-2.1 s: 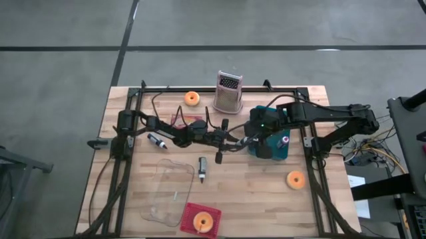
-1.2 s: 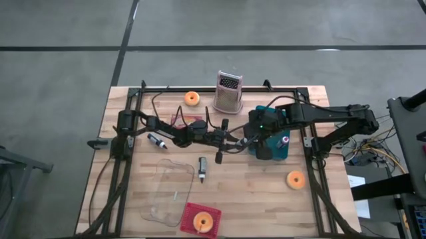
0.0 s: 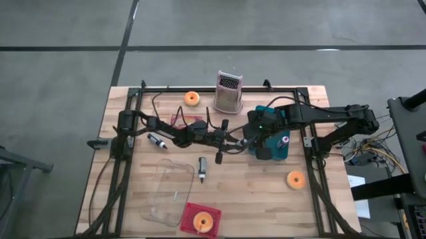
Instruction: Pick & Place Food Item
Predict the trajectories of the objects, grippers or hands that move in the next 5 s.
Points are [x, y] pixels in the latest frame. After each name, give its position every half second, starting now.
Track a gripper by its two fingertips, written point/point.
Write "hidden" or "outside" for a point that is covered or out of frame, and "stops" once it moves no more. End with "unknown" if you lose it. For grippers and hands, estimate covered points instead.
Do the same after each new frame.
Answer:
robot's left gripper: [243, 143]/[242, 146] [243, 144]/[242, 146] [240, 140]/[236, 155] [225, 136]/[222, 152] [220, 137]/[217, 153] stops
robot's right gripper: [247, 146]/[246, 141] [247, 146]/[246, 141] [248, 146]/[247, 141] [256, 142]/[255, 137] [267, 136]/[267, 131] [269, 132]/[269, 127] [267, 132]/[267, 128] [264, 132]/[264, 128] [263, 133]/[264, 129] stops

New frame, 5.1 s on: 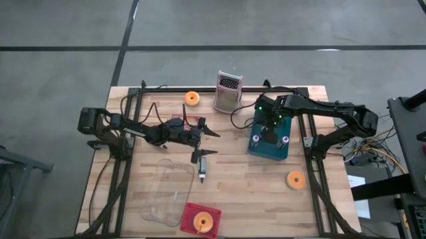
robot's right gripper: [261, 136]/[262, 126] [261, 129]/[262, 119] [254, 129]/[255, 119] [249, 151]/[248, 140] [254, 171]/[252, 159] [267, 179]/[268, 168] [278, 187]/[281, 176] [290, 188]/[294, 179] [292, 190]/[297, 181] [289, 191]/[293, 184] [283, 188]/[283, 188]

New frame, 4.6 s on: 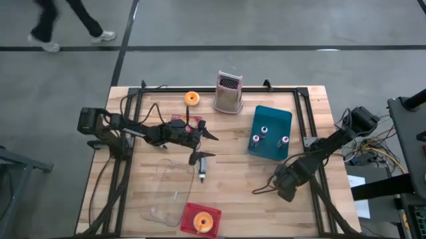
orange toy donut: hidden hidden [258, 190] [231, 205] [212, 213] [202, 214] [201, 214] stops
red plastic basket: [200, 220] [200, 220] [200, 220] [200, 220] [201, 220] [203, 218] [203, 214] stops
robot's left gripper: [219, 140]/[216, 155] [219, 140]/[215, 155] [218, 141]/[215, 156] [199, 135]/[196, 151] [187, 135]/[186, 151] stops
robot's right gripper: [289, 189]/[292, 184] [281, 188]/[281, 188] [256, 198]/[256, 198] [229, 215]/[229, 215] [210, 227]/[210, 226] [202, 226]/[202, 226] [202, 224]/[201, 221] [202, 225]/[199, 216] [201, 222]/[197, 210] [193, 225]/[188, 212] [207, 213]/[201, 200]

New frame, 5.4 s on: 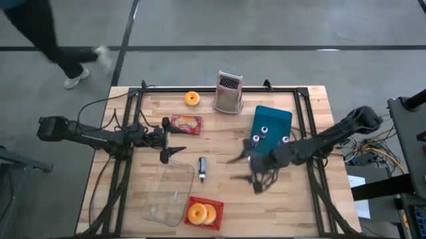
robot's left gripper: [187, 133]/[187, 148] [197, 128]/[198, 143] [203, 116]/[207, 129] [201, 110]/[205, 123] [201, 111]/[204, 124] [201, 111]/[204, 124] [202, 112]/[205, 125] [202, 113]/[204, 126] [202, 113]/[204, 126] [201, 111]/[204, 125] [199, 108]/[203, 120]
robot's right gripper: [229, 178]/[226, 165] [244, 155]/[243, 143] [247, 151]/[245, 140] [253, 164]/[248, 153] [252, 162]/[247, 152] [252, 163]/[247, 153] [250, 154]/[247, 143] [250, 147]/[248, 136] stops

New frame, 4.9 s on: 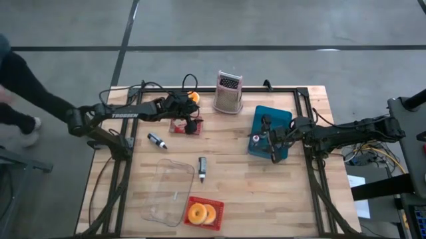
robot's left gripper: [199, 108]/[203, 120] [199, 104]/[204, 116] [196, 96]/[202, 107] [193, 96]/[200, 105] [192, 98]/[197, 108] [190, 96]/[195, 106] [200, 93]/[207, 102] [200, 96]/[209, 103] [195, 96]/[205, 102] [188, 97]/[197, 103] [184, 95]/[193, 101]

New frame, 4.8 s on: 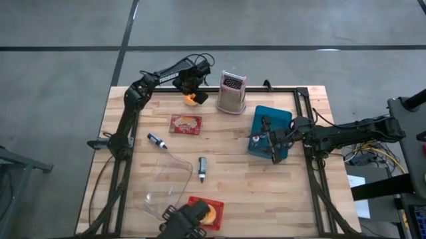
orange toy donut: [191, 98] [192, 98] [192, 98] [192, 98] [191, 98] [190, 98] [190, 98] [190, 98] [190, 98] [192, 93] [198, 83]
orange toy donut: [206, 214] [206, 214] [206, 214] [206, 214] [206, 213] [206, 212] [204, 209] [203, 206] stops
robot's left gripper: [186, 95]/[195, 101] [188, 93]/[197, 100] [193, 98]/[201, 103] [193, 98]/[201, 104] [192, 96]/[199, 102] [190, 98]/[197, 104] [192, 99]/[195, 102] [194, 100]/[194, 100] [194, 100]/[194, 100] [194, 96]/[194, 96] [200, 85]/[200, 85]

